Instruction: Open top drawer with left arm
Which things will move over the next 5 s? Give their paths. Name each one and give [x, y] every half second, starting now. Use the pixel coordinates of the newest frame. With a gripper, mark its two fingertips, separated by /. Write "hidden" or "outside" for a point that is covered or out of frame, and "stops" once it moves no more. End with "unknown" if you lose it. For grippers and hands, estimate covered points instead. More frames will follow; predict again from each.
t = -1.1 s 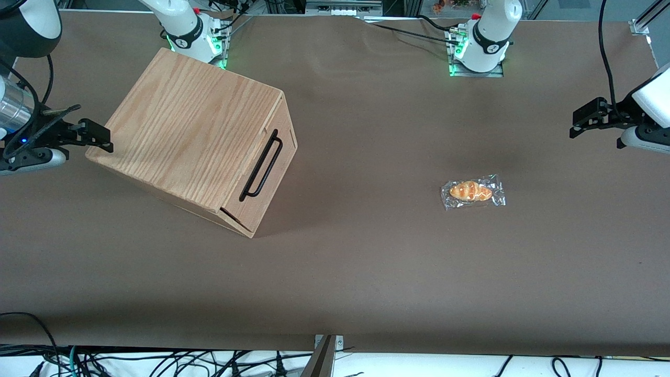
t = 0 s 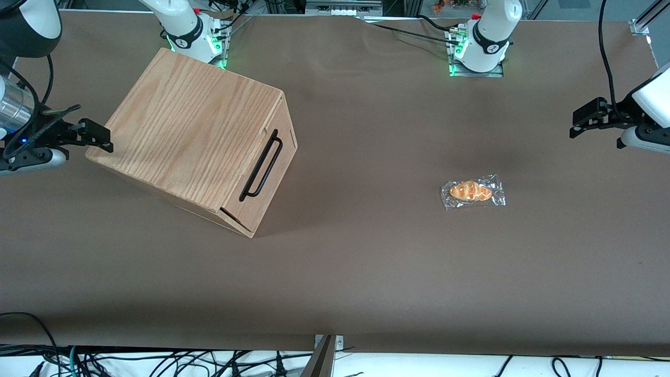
gripper: [572, 134]/[617, 143] [573, 134]/[617, 144] [573, 134]/[617, 144] [567, 131]/[610, 141] [509, 143]/[542, 156] [415, 153]/[443, 164] [324, 157]/[352, 163] [278, 146]/[307, 152] [271, 147]/[300, 153] [269, 151]/[298, 157] [271, 153]/[301, 160]

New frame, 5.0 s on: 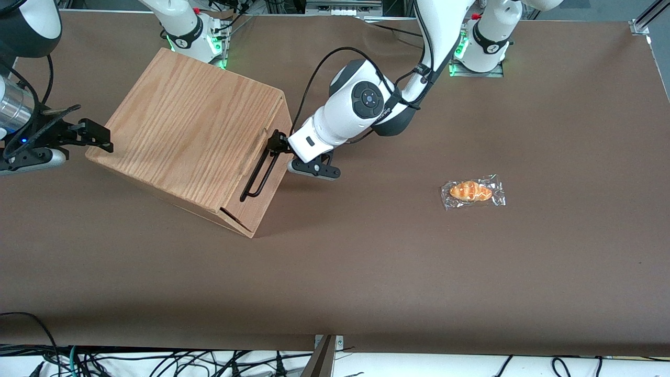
wooden top drawer with black handle: [213, 145] [224, 149] [248, 159] [258, 163] [268, 167] [273, 168] stops
gripper: [271, 153]/[301, 160] [278, 162]/[308, 168] [300, 186]/[329, 188] [305, 191]/[334, 193] [314, 198]/[343, 199] [318, 201]/[347, 202] [322, 204]/[351, 203] [364, 210]/[393, 204] [466, 207]/[498, 204] [545, 198]/[579, 197] [568, 154]/[612, 159]

